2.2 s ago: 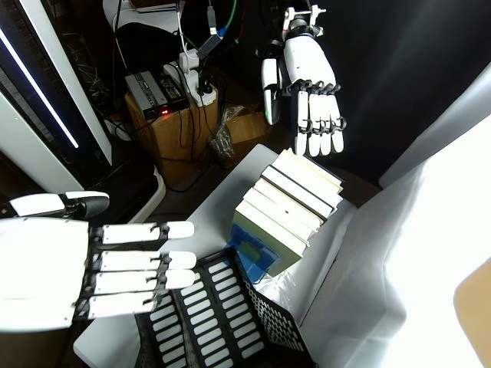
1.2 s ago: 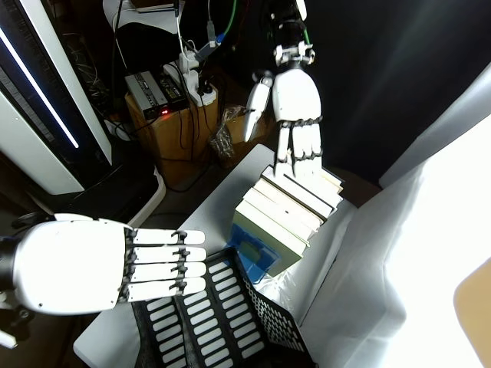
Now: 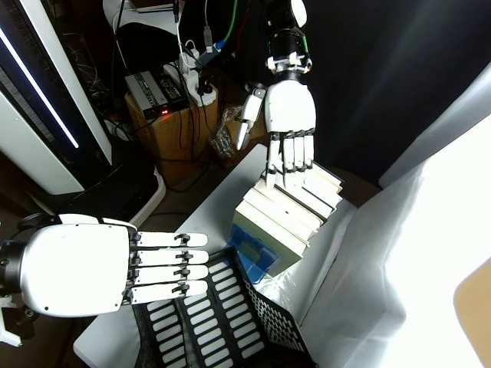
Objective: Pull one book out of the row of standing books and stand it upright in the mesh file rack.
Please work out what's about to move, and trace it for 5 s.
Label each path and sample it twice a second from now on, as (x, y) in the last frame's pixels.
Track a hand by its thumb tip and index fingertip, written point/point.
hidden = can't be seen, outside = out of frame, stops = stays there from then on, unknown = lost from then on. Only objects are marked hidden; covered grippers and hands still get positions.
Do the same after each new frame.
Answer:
beige book with checkered cover: (278, 213) (277, 212) (265, 205) (255, 200) (249, 197) stops
left robot hand: (135, 230)/(206, 239) (134, 230)/(204, 240) (133, 232)/(202, 244) (131, 234)/(199, 247) (131, 235)/(198, 248) (130, 235)/(197, 247) (149, 223)/(210, 229) (181, 203)/(231, 201) (213, 182)/(252, 173) (214, 176)/(255, 161) (215, 169)/(259, 149)
right robot hand: (239, 148)/(269, 187) (236, 153)/(262, 191) (216, 143)/(242, 174) (204, 132)/(225, 168) (194, 123)/(215, 161) (192, 114)/(215, 156) (217, 104)/(246, 143) (257, 93)/(294, 121) (296, 83)/(342, 100) (307, 70)/(351, 84) (318, 57)/(360, 69)

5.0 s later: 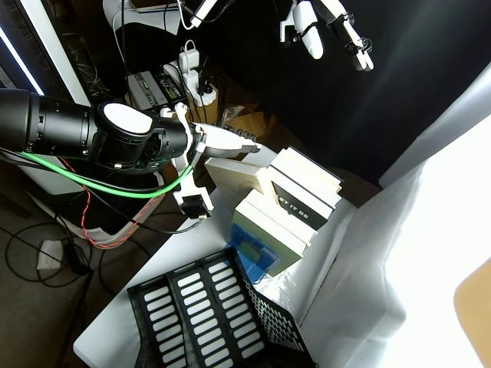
beige book with checkered cover: (247, 196) (247, 198) (247, 205) (246, 204) (246, 199) (246, 192) (247, 185) (255, 181) (264, 181) (274, 184) (281, 193)
left robot hand: (215, 169)/(259, 149) (215, 176)/(255, 160) (217, 186)/(250, 170) (219, 188)/(247, 175) (219, 181)/(245, 169) (219, 174)/(244, 161) (219, 165)/(244, 152) (226, 159)/(251, 147) (233, 157)/(260, 143) (240, 158)/(272, 144) (245, 165)/(284, 151)

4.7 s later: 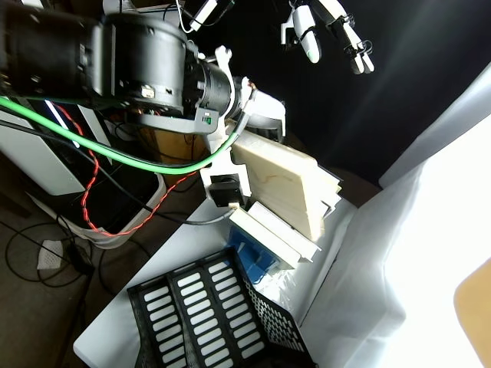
beige book with checkered cover: (278, 186) (283, 198) (269, 228) (241, 268) (230, 287) (220, 307) (222, 311) (236, 305) (237, 310) (228, 321) (219, 333)
left robot hand: (242, 159)/(277, 144) (247, 169)/(288, 155) (237, 190)/(282, 181) (216, 221)/(260, 220) (210, 242)/(255, 245) (205, 264)/(251, 269) (210, 268)/(255, 274) (225, 258)/(268, 263) (233, 264)/(277, 267) (235, 283)/(282, 281) (237, 302)/(287, 294)
right robot hand: (315, 62)/(357, 73) (315, 62)/(357, 74) (314, 64)/(357, 77) (312, 68)/(356, 81) (311, 71)/(354, 82) (309, 73)/(352, 84) (308, 75)/(350, 86) (308, 75)/(351, 85) (308, 76)/(351, 86) (306, 78)/(350, 89) (305, 80)/(348, 92)

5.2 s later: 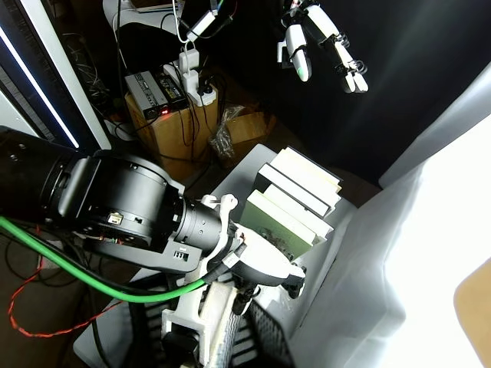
beige book with checkered cover: (215, 330) (209, 328) (202, 326) (203, 325) (203, 325) (203, 325) (203, 325) (203, 325) (203, 325) (211, 323) (228, 319)
black mesh file rack: (206, 327) (193, 327) stops
left robot hand: (236, 311)/(294, 296) (226, 318)/(304, 290) (202, 322)/(297, 297) (190, 329)/(293, 307) (193, 274)/(282, 267) (187, 221)/(261, 229) (108, 252)/(167, 263) (81, 268)/(132, 278) (109, 278)/(155, 288) (127, 274)/(175, 283) (160, 265)/(210, 275)

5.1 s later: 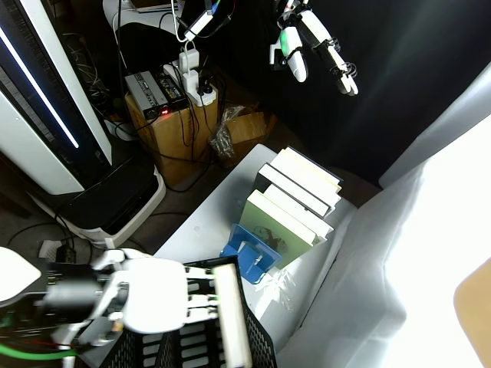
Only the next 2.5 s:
beige book with checkered cover: (229, 318) (244, 316) (236, 316) (228, 317) stops
left robot hand: (163, 265)/(214, 274) (194, 265)/(240, 276) (192, 265)/(244, 276) (168, 252)/(233, 268) (161, 216)/(232, 234) (149, 181)/(222, 194)
right robot hand: (302, 81)/(344, 93) (302, 80)/(345, 92) (302, 80)/(344, 92) (301, 79)/(345, 91) (295, 81)/(346, 96) (267, 97)/(316, 122)

